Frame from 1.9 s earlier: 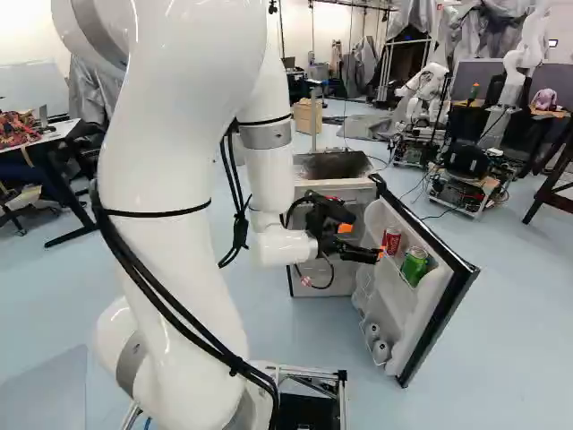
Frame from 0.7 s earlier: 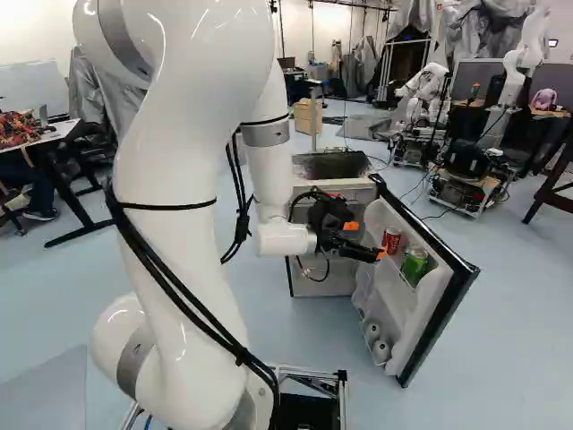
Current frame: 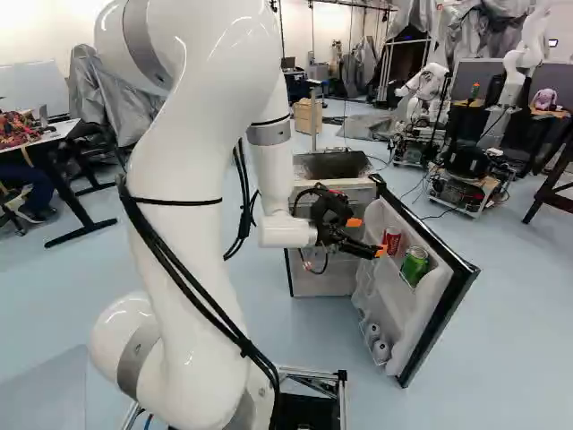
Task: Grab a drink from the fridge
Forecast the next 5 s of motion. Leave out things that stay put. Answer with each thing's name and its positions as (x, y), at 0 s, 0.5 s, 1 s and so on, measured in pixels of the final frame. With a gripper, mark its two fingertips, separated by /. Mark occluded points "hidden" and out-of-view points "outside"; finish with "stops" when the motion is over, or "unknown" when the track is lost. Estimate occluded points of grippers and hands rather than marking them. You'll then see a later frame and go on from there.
black gripper with orange fingertips: (361, 222)/(385, 251) (361, 222)/(382, 250) (364, 223)/(384, 252) (368, 224)/(387, 253) (370, 223)/(389, 252) (372, 222)/(391, 252) (374, 221)/(391, 252) (376, 220)/(393, 252) (379, 219)/(395, 251) (382, 219)/(398, 251) (382, 220)/(401, 250)

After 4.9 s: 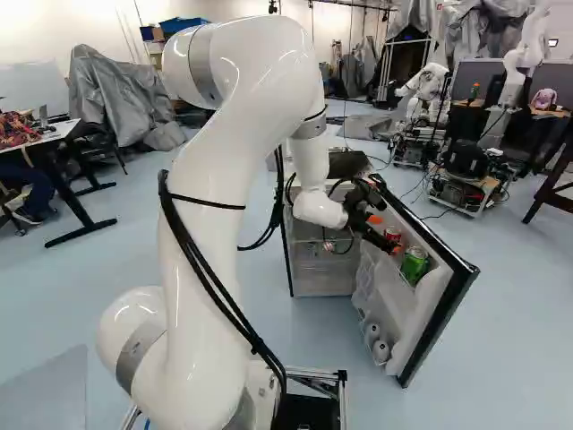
red soda can: (391, 241) (391, 241) (391, 241) (390, 240) (391, 239) (393, 236) (391, 234) (387, 230) (376, 223) (360, 220) (341, 216)
black gripper with orange fingertips: (381, 220)/(400, 250) (383, 220)/(403, 249) (384, 220)/(404, 249) (389, 226)/(400, 241) (389, 226)/(400, 241) (391, 223)/(403, 237) (389, 221)/(400, 234) (385, 217)/(397, 230) (376, 212)/(386, 223) (363, 209)/(370, 219) (344, 205)/(352, 214)

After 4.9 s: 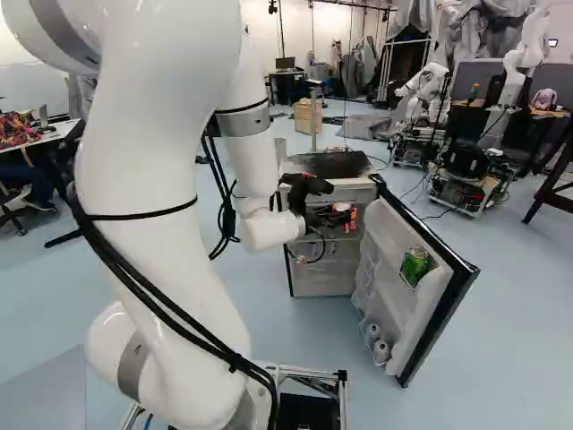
red soda can: (345, 218) (325, 208) (307, 199) (292, 193) (283, 191) (284, 187) (290, 175) (296, 170) (300, 167) (304, 164) (304, 163)
black gripper with orange fingertips: (348, 207)/(355, 216) (326, 197)/(336, 204) (305, 188)/(317, 193) (289, 182)/(303, 188) (279, 180)/(294, 185) (280, 176)/(296, 180) (285, 165)/(301, 168) (289, 160)/(305, 163) (293, 156)/(309, 160) (296, 154)/(313, 157) (296, 154)/(313, 156)

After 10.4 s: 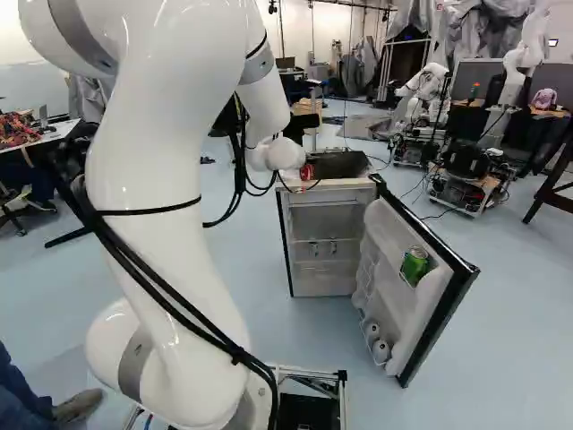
black gripper with orange fingertips: (296, 158)/(315, 159) (289, 157)/(323, 159) (286, 159)/(329, 161) (295, 164)/(338, 168) (312, 164)/(357, 169) (333, 164)/(378, 172) (353, 165)/(396, 177) (373, 167)/(413, 183) (391, 171)/(429, 190) (408, 176)/(444, 197) (427, 183)/(466, 208)

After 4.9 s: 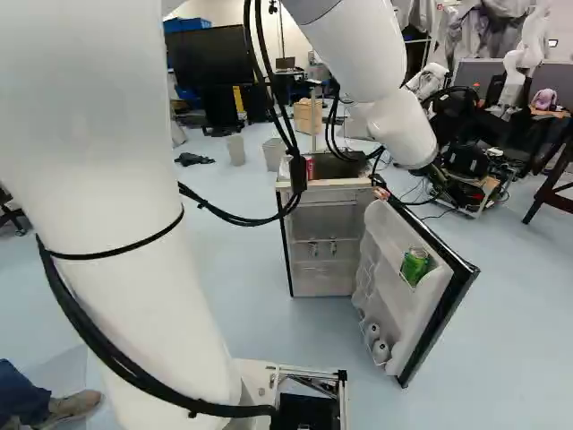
mini fridge door: (410, 283) (410, 283) (410, 283) (410, 283) (410, 283) (410, 283) (409, 283) (399, 284) (378, 279) (356, 274) (338, 271)
black gripper with orange fingertips: (425, 182)/(464, 207) (439, 189)/(482, 219) (442, 193)/(484, 227) (442, 192)/(483, 228) (440, 195)/(475, 233) (431, 201)/(463, 240) (421, 207)/(452, 247) (410, 211)/(440, 252) (394, 215)/(423, 255) (379, 219)/(407, 259) (367, 223)/(394, 262)

